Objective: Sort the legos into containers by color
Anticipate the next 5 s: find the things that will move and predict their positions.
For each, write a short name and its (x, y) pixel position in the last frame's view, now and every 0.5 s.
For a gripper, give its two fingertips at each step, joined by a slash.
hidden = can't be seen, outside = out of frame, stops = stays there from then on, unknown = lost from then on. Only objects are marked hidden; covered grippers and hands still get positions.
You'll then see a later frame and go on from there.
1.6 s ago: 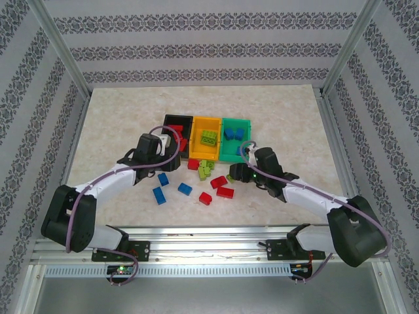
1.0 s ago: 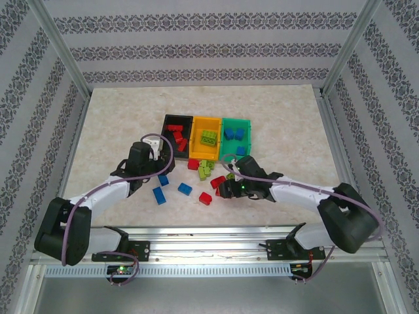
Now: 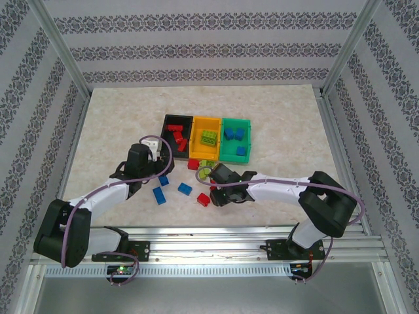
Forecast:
small red brick: (204, 200) (204, 200) (204, 200) (204, 200) hidden hidden hidden hidden (183, 172) hidden hidden
robot's left gripper: (162, 159)/(172, 160) (158, 159)/(168, 159) (142, 162)/(151, 159) (146, 160)/(154, 157) (149, 160)/(157, 157) (150, 161)/(157, 158) (151, 163)/(159, 159) stops
robot's right gripper: (215, 198)/(221, 195) (189, 166)/(194, 164) (168, 139)/(174, 137) (173, 156)/(182, 154) (193, 188)/(202, 184) (200, 201)/(209, 196) (193, 202)/(203, 196) (194, 200)/(200, 196) (189, 193)/(194, 189) (174, 149)/(180, 147) (175, 141)/(185, 139)

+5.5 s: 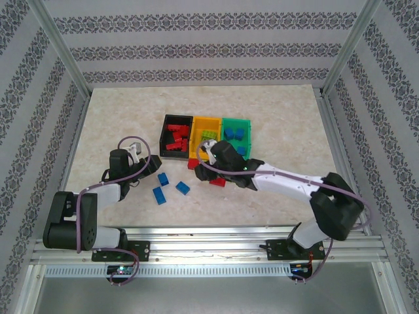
square red brick: (193, 164) (193, 164) (193, 164) hidden (193, 164) hidden hidden hidden (185, 143) stops
robot's left gripper: (153, 162)/(160, 159) (165, 162)/(172, 160) (183, 161)/(192, 164) (183, 165)/(194, 169) (183, 163)/(196, 167) (185, 163)/(198, 168) (188, 164)/(198, 167) (188, 165)/(196, 168) (186, 157)/(194, 160) (169, 134)/(180, 134) (168, 144)/(180, 144)
robot's right gripper: (197, 169)/(206, 165) (223, 170)/(233, 166) (237, 167)/(248, 165) (236, 169)/(246, 167) (233, 171)/(244, 169) (232, 170)/(243, 168) (232, 170)/(242, 168) (232, 169)/(242, 167) (230, 171)/(240, 168) stops

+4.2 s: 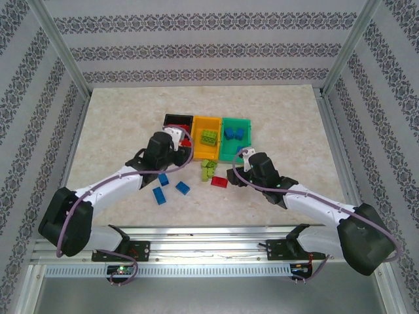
curved red brick: (219, 182) (219, 182) (219, 182) (219, 182) hidden (221, 183) (221, 183) hidden hidden hidden (174, 133)
robot's left gripper: (182, 147)/(191, 149) (170, 136)/(183, 136) (164, 151)/(177, 152) (167, 155)/(180, 155) (166, 152)/(179, 153) (167, 153)/(180, 154) (167, 152)/(180, 153) (167, 152)/(180, 153) (166, 152)/(179, 153) (154, 152)/(167, 150) (148, 154)/(157, 149)
robot's right gripper: (229, 171)/(240, 168) (229, 171)/(239, 168) (227, 175)/(237, 172) (213, 179)/(224, 174) (208, 184)/(218, 178) (209, 186)/(220, 179) (213, 180)/(223, 173) (212, 187)/(222, 180) (215, 185)/(220, 182) (193, 156)/(198, 153) (171, 130)/(180, 128)

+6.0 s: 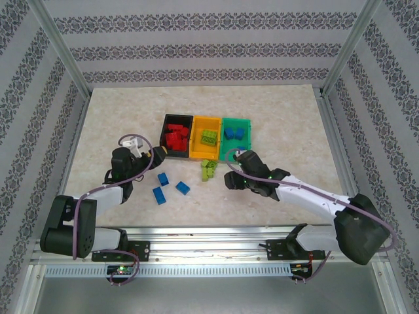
robot's left gripper: (155, 152)/(165, 149) (161, 152)/(171, 150) (161, 153)/(172, 151) (161, 153)/(172, 151) (165, 154)/(176, 153) (188, 154)/(200, 157) (200, 160)/(210, 165) (200, 165)/(209, 170) (200, 171)/(208, 176) (201, 173)/(205, 176) (198, 167)/(202, 169)
robot's right gripper: (227, 179)/(239, 176) (228, 179)/(240, 177) (225, 178)/(237, 176) (222, 171)/(229, 169) (202, 131)/(211, 129) (210, 149)/(220, 147) (228, 162)/(239, 160) (230, 157)/(241, 154) stops

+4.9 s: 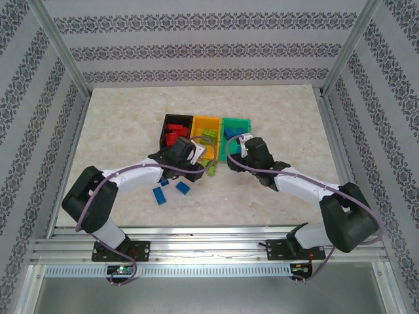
small green brick: (212, 171) (212, 171) (212, 171) hidden hidden hidden hidden hidden (211, 141) stops
robot's left gripper: (197, 169)/(201, 171) (206, 139)/(211, 141) (192, 148)/(204, 152) (179, 159)/(192, 164) (181, 157)/(194, 161) (181, 156)/(194, 161) (181, 156)/(194, 161) (182, 156)/(195, 161) (179, 156)/(192, 160) (181, 157)/(194, 161) (189, 159)/(201, 163)
robot's right gripper: (230, 157)/(241, 155) (226, 159)/(236, 156) (217, 165)/(227, 161) (209, 169)/(219, 167) (204, 169)/(213, 167) (203, 172)/(210, 169) (204, 174)/(208, 172) (204, 166)/(208, 165) (201, 128)/(207, 128) (203, 140)/(212, 140) (227, 163)/(237, 162)

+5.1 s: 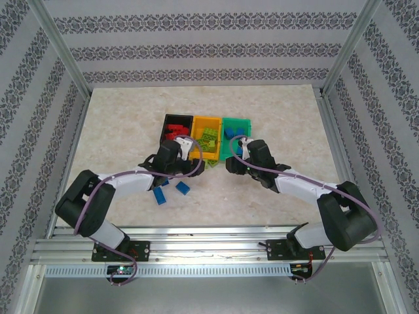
small green brick: (211, 144) (211, 144) (211, 144) (211, 144) (211, 144) (211, 143) (211, 142) (211, 140) (209, 134) stops
small green brick: (205, 163) hidden hidden hidden hidden hidden hidden (211, 149) (211, 143) (211, 143) hidden
robot's left gripper: (192, 159)/(203, 163) (199, 163)/(210, 168) (195, 164)/(206, 169) (197, 164)/(206, 168) (198, 168)/(205, 170) (199, 156)/(207, 159) (202, 138)/(212, 140) (191, 141)/(202, 144) (181, 156)/(192, 160) (177, 153)/(189, 157) (174, 153)/(185, 156)
robot's right gripper: (227, 161)/(237, 160) (226, 159)/(236, 158) (225, 160)/(235, 158) (223, 159)/(233, 158) (223, 160)/(233, 158) (221, 161)/(230, 159) (220, 161)/(230, 160) (217, 165)/(226, 165) (216, 154)/(225, 154) (205, 162)/(215, 160) (203, 165)/(209, 162)

